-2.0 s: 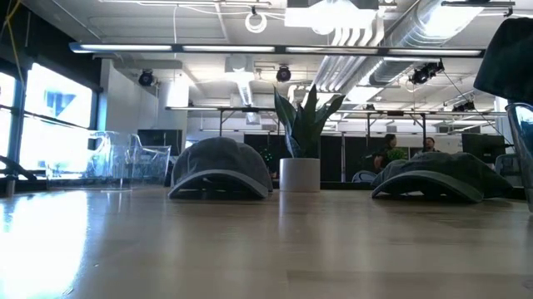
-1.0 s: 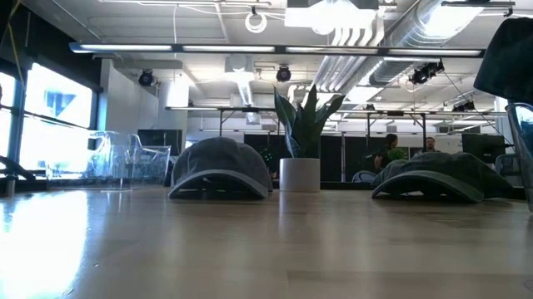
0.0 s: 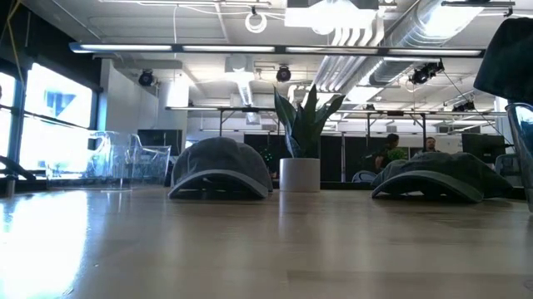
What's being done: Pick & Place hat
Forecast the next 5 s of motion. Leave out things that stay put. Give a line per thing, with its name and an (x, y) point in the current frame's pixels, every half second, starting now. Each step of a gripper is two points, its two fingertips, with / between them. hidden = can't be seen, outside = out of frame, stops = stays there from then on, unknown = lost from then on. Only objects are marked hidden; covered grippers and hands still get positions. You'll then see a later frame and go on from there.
gray baseball cap: hidden (222, 50) (196, 87) (164, 91) (143, 102) (143, 129) (138, 140) (136, 141) (136, 140) (139, 139) (141, 145)
robot's left gripper: outside outside (192, 65)/(192, 65) (165, 56)/(165, 56) (152, 65)/(152, 65) (152, 100)/(152, 100) (151, 118)/(150, 119) (152, 115)/(152, 115) (151, 115)/(150, 115) (169, 106)/(168, 106) (156, 122)/(153, 123)
robot's right gripper: outside outside outside/(355, 3) (350, 20)/(351, 26) (350, 27)/(351, 32) (350, 28)/(351, 33) (349, 26)/(350, 32) (347, 25)/(348, 30) (347, 23)/(348, 28) (347, 19)/(347, 25) (347, 14)/(347, 21)

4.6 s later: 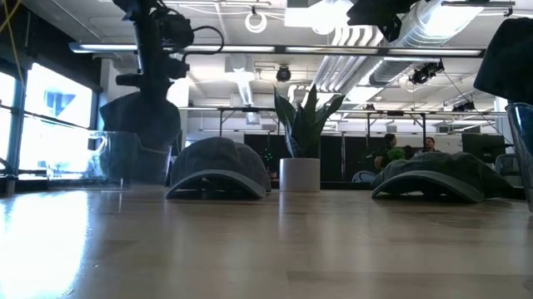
gray baseball cap: (140, 139) (141, 146) (142, 151) (150, 144) (150, 145) (150, 145) (149, 145) (146, 145) stops
robot's left gripper: (163, 109)/(162, 110) (158, 125)/(154, 126) (167, 118)/(160, 123) (176, 83)/(176, 87) (186, 76)/(186, 76) (190, 83)/(190, 82) (178, 120)/(178, 120) (172, 126)/(172, 126) (202, 90)/(202, 90) (252, 89)/(252, 89) (253, 88)/(253, 88)
robot's right gripper: (347, 16)/(347, 22) (347, 14)/(347, 21) (347, 14)/(347, 21) (347, 14)/(347, 21) (346, 20)/(347, 26) (346, 23)/(347, 29) (346, 22)/(347, 28) (346, 19)/(347, 25) (346, 20)/(347, 26) (353, 56)/(355, 64) (408, 114)/(429, 118)

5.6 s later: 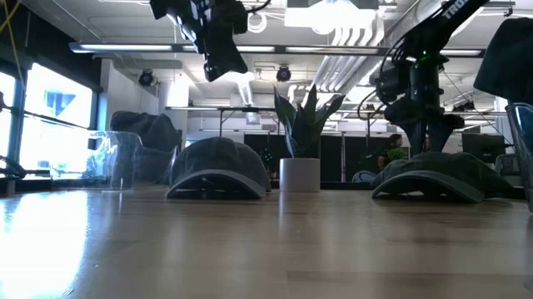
dark green baseball cap: (440, 177) (436, 175) (429, 172) (427, 173) (430, 172) (411, 153) (361, 105) (311, 57) hidden hidden hidden
robot's left gripper: (246, 69)/(246, 69) (244, 69)/(244, 69) (245, 69)/(245, 69) (244, 67)/(244, 67) (248, 55)/(248, 55) (265, 43)/(265, 43) (278, 11)/(278, 10) outside outside outside outside
robot's right gripper: (416, 152)/(433, 155) (419, 155)/(434, 164) (410, 125)/(411, 127) (417, 128)/(418, 130) (409, 138)/(421, 160) (407, 118)/(406, 130) (342, 14)/(341, 16) outside outside outside outside

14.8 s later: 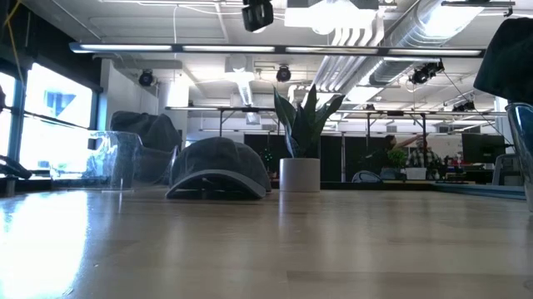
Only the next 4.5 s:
dark green baseball cap: hidden hidden hidden hidden hidden (526, 61) (524, 68) (523, 70) (517, 82) (512, 91)

